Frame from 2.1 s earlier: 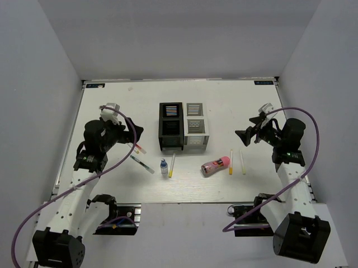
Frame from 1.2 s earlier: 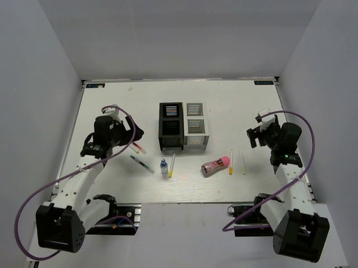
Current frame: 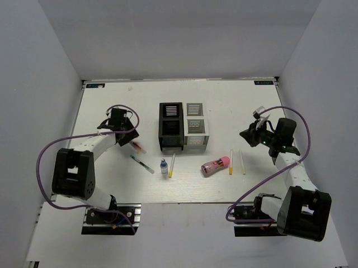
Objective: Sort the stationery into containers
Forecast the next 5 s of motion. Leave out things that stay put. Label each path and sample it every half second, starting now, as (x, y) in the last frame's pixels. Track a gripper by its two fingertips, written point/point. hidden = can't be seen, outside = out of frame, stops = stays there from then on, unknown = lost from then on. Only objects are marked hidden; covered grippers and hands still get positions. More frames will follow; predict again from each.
red pen: (138, 147) (138, 147) (138, 147) (138, 147) (138, 145) (138, 141) (141, 122) (154, 103) (166, 99) (168, 100) hidden
robot's left gripper: (128, 141)/(136, 136) (128, 141)/(135, 137) (129, 142)/(136, 138) (128, 142)/(135, 139) (131, 142)/(134, 141) (137, 137)/(138, 137) (137, 114)/(138, 114) (152, 97)/(153, 97) (164, 95)/(165, 95) (165, 95)/(171, 94) (159, 95)/(175, 94)
robot's right gripper: (240, 133)/(240, 133) (240, 133)/(240, 133) (240, 132)/(240, 132) (241, 131)/(241, 131) (241, 132)/(241, 132) (237, 135)/(245, 129) (239, 134)/(239, 134) (236, 137)/(237, 136) (236, 137)/(237, 136) (233, 140)/(238, 135) (232, 144)/(235, 139)

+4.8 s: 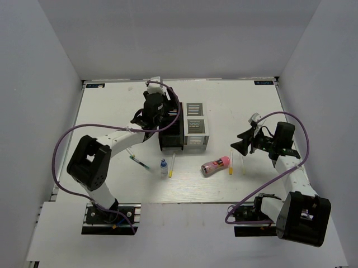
green pen: (142, 164) (142, 164) (142, 164) (142, 164) hidden hidden (142, 164) (141, 165) (142, 162) (149, 128) (168, 110)
robot's left gripper: (161, 98)/(176, 96) (138, 90)/(157, 89) (117, 129)/(136, 126) (89, 140)/(106, 129) (84, 142)/(101, 131) (85, 142)/(103, 130) (87, 141)/(105, 130) (88, 140)/(105, 130) (90, 140)/(108, 130) (91, 139)/(108, 129) (117, 141)/(136, 135)
robot's right gripper: (231, 144)/(237, 136) (229, 143)/(231, 140) (194, 143)/(194, 135) (149, 139)/(153, 128) (139, 162)/(143, 150) (138, 169)/(142, 157) (136, 170)/(138, 162) (138, 167)/(138, 166) (138, 162)/(138, 161) (144, 127)/(144, 126) (171, 105)/(171, 104)

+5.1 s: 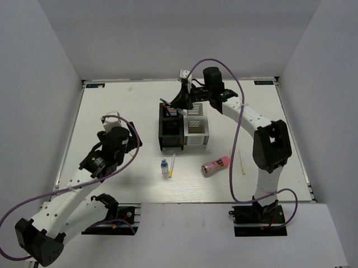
green pen: (173, 107) (171, 103) (166, 105) (166, 109) stops
robot's left gripper: (118, 141)/(137, 135) (121, 141)/(139, 137) (121, 141)/(140, 137) (122, 140)/(140, 136) (142, 134)/(154, 136) (154, 133)/(165, 137) (143, 128)/(159, 130) (133, 138)/(147, 134) (123, 145)/(134, 139) (121, 153)/(131, 146) (122, 150)/(130, 144)
robot's right gripper: (170, 105)/(170, 104) (168, 101)/(168, 100) (164, 103)/(164, 103) (167, 107)/(164, 100) (182, 80)/(183, 78) (230, 90)/(234, 88) (239, 124)/(245, 121) (232, 127)/(236, 125) (227, 131)/(231, 127) (228, 134)/(233, 128) (229, 134)/(234, 128)

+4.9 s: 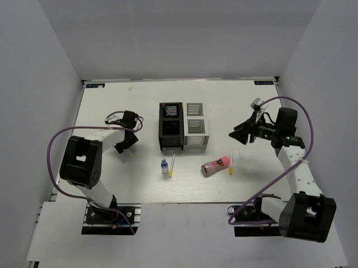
white marker with orange-yellow cap: (127, 148) (127, 148) (129, 149) (130, 128) (157, 112) (170, 114) (173, 126) (174, 130) stops
robot's left gripper: (121, 151)/(130, 144) (124, 148)/(128, 144) (127, 147)/(128, 146) (130, 119)/(131, 119) (157, 110)/(158, 110) (170, 114)/(171, 114) (167, 113)/(178, 116) (153, 106)/(168, 109) (137, 130)/(154, 133) (140, 133)/(156, 136) (141, 133)/(157, 137)
robot's right gripper: (229, 133)/(234, 128) (231, 134)/(235, 128) (229, 138)/(236, 128) (232, 135)/(232, 135) (231, 136)/(231, 136) (231, 136)/(231, 135) (230, 138)/(232, 133) (235, 139)/(244, 131) (245, 147)/(253, 143) (239, 157)/(247, 153) (236, 157)/(243, 154)

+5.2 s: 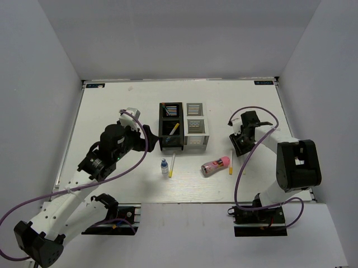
white marker with pale yellow cap: (242, 162) (244, 162) (244, 155) (235, 124) (214, 114) (186, 114) (171, 112) (166, 117) (166, 121) (166, 129) (169, 134)
robot's left gripper: (141, 133)/(158, 137) (141, 133)/(158, 137) (141, 133)/(157, 137) (140, 133)/(157, 137) (138, 132)/(154, 136) (132, 131)/(150, 134) (129, 132)/(147, 134) (129, 132)/(147, 135) (130, 133)/(147, 135) (135, 133)/(153, 138) (161, 141)/(165, 143)
robot's right gripper: (238, 156)/(243, 154) (239, 155)/(240, 155) (237, 150)/(239, 149) (229, 117)/(231, 116) (207, 106)/(208, 105) (180, 110)/(180, 108) (164, 109)/(164, 107) (159, 113)/(159, 111) (160, 118)/(160, 116) (163, 129)/(160, 118) (187, 101)/(187, 101)

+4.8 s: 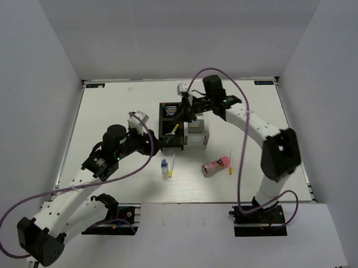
white marker with yellow cap: (172, 165) (172, 165) (172, 165) (172, 165) (172, 165) (172, 166) (171, 166) (173, 166) hidden (177, 139) (175, 123)
small clear bottle with blue cap: (164, 167) (164, 167) (164, 168) (165, 168) (165, 169) (160, 175) (153, 182) (149, 183) (146, 182) hidden (138, 175)
robot's left gripper: (152, 137)/(164, 143) (169, 142)/(175, 145) (175, 151)/(185, 155) (171, 155)/(180, 158) (172, 159)/(179, 161) (173, 160)/(178, 161) (170, 164)/(175, 165) (173, 165)/(175, 165) (182, 162)/(183, 163) (174, 139)/(176, 140) (176, 119)/(177, 119)
robot's right gripper: (173, 119)/(172, 116) (209, 108)/(213, 104) (218, 119)/(221, 114) (221, 125)/(225, 120) (223, 128)/(227, 124) (224, 130)/(227, 125) stops

